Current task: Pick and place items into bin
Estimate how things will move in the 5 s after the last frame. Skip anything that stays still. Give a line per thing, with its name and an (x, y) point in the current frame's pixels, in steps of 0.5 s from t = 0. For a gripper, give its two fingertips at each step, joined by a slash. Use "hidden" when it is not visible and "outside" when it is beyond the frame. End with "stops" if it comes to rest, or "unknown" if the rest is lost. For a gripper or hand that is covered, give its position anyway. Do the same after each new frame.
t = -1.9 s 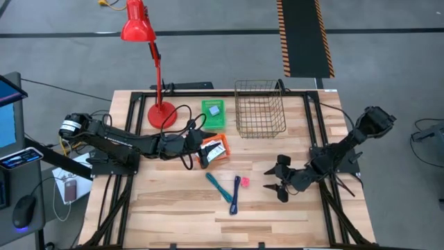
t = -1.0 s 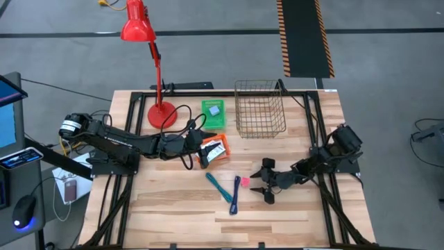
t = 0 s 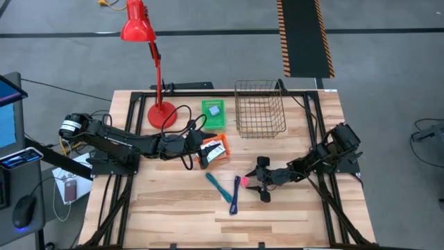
pink cube: (244, 181) (222, 179) (218, 176) (217, 175) (217, 175) (217, 175) hidden hidden hidden hidden hidden
teal cord bundle: (219, 187) (213, 189) (207, 193) stops
robot's left gripper: (218, 135)/(220, 143) (217, 135)/(220, 143) (217, 136)/(220, 144) (217, 145)/(219, 153) (213, 164)/(214, 171) (212, 166)/(211, 174) (219, 168)/(217, 176) (220, 170)/(217, 177) (221, 170)/(218, 177) stops
robot's right gripper: (246, 187)/(245, 177) (246, 184)/(245, 180) (245, 182)/(245, 182) (240, 185)/(238, 180) (252, 175)/(251, 169) (264, 168)/(263, 162) stops

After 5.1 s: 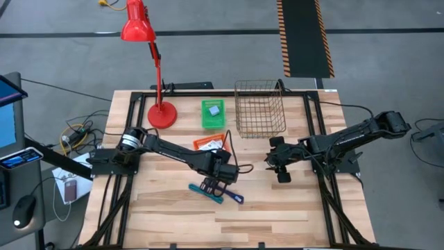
robot's left gripper: (222, 168)/(216, 179) (221, 169)/(215, 181) (220, 169)/(215, 180) (219, 172)/(216, 177) (224, 167)/(222, 173) (221, 129)/(219, 135) (215, 104)/(215, 110) (215, 99)/(216, 106) (215, 99)/(215, 108) (210, 110)/(212, 119) (218, 130)/(219, 140)
robot's right gripper: (266, 169)/(264, 161) (265, 169)/(264, 162) (265, 169)/(264, 162) (265, 169)/(264, 162) (265, 169)/(264, 162) (265, 169)/(264, 162) (266, 170)/(264, 163) (266, 171)/(265, 164) (266, 171)/(265, 164) (257, 174)/(256, 167) (257, 174)/(257, 167)

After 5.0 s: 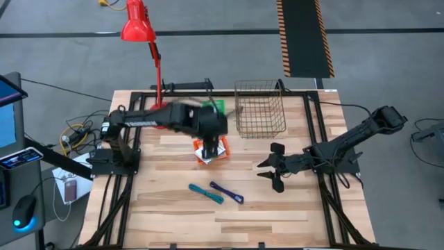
teal cord bundle: (206, 194) (206, 194) (206, 194) (206, 194) (206, 194) hidden hidden (251, 159) (253, 158) (256, 157) (254, 145)
robot's left gripper: (218, 130)/(219, 140) (210, 167)/(209, 176) (203, 184)/(202, 193) (200, 186)/(199, 195) (200, 191)/(200, 194) (205, 189)/(205, 189) (224, 165)/(224, 165) (242, 151)/(242, 151) (245, 152)/(245, 152) stops
robot's right gripper: (257, 174)/(257, 167) (258, 174)/(258, 166) (258, 174)/(258, 166) (259, 174)/(259, 166) (258, 173)/(259, 166) (257, 172)/(257, 164) (252, 171)/(252, 162) (254, 164)/(254, 155) (257, 159)/(258, 149) (260, 158)/(261, 154) (258, 151)/(258, 151)

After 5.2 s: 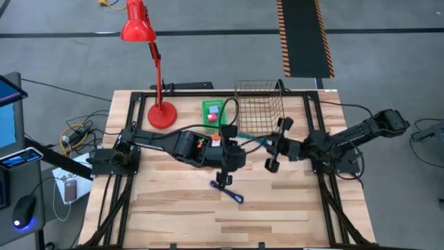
teal cord bundle: (253, 139) (263, 112) (256, 115) (253, 117) stops
navy blue cord bundle: (227, 192) (227, 192) (227, 192) (227, 192) (227, 192) (227, 192) (227, 192) (227, 192) (228, 191) (230, 189) (237, 176)
robot's left gripper: (242, 149)/(242, 154) (240, 150)/(240, 156) (239, 152)/(239, 157) (231, 152)/(231, 157) (225, 170)/(223, 175) (218, 180)/(217, 185) (217, 183)/(216, 187) (215, 184)/(213, 188) (214, 186)/(214, 186) (216, 182)/(216, 183) (218, 166)/(218, 166)
robot's right gripper: (256, 139)/(256, 139) (254, 108)/(254, 107) (255, 103)/(259, 97) (254, 104)/(262, 94) (253, 112)/(260, 102) (252, 119)/(260, 109) (252, 121)/(259, 110) (252, 124)/(258, 113) (251, 124)/(258, 113) (251, 132)/(257, 121) (251, 135)/(257, 123)

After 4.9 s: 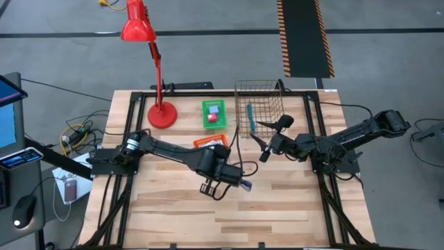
navy blue cord bundle: (235, 180) (242, 159) (251, 160) (253, 162) (253, 162) (256, 137) (259, 112) (256, 113) (253, 121) stops
robot's left gripper: (219, 172)/(219, 172) (221, 152)/(221, 152) (231, 151)/(231, 151) (232, 151)/(232, 152) (232, 152)/(232, 153) (235, 161)/(234, 167) (235, 161)/(234, 168) (234, 160)/(234, 167) (234, 156)/(233, 163) (205, 110)/(208, 117) (194, 112)/(197, 117)
robot's right gripper: (251, 134)/(257, 122) (251, 153)/(255, 140) (254, 167)/(256, 153) (255, 163)/(255, 162) (255, 161)/(255, 161) (255, 140)/(255, 139) (261, 108)/(261, 107) (259, 110)/(263, 105) (263, 106)/(270, 99) (260, 122)/(266, 115) (266, 156)/(263, 145)

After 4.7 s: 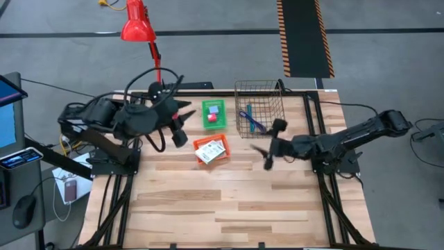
robot's left gripper: (193, 103)/(197, 109) (192, 119)/(193, 124) (181, 128)/(182, 132) (179, 134)/(181, 139) (180, 137)/(181, 141) (178, 142)/(179, 146) (177, 140)/(178, 145) (174, 136)/(175, 140) stops
robot's right gripper: (250, 142)/(253, 132) (291, 142)/(288, 131) (313, 143)/(310, 132) (289, 150)/(286, 140) (281, 147)/(280, 138) stops

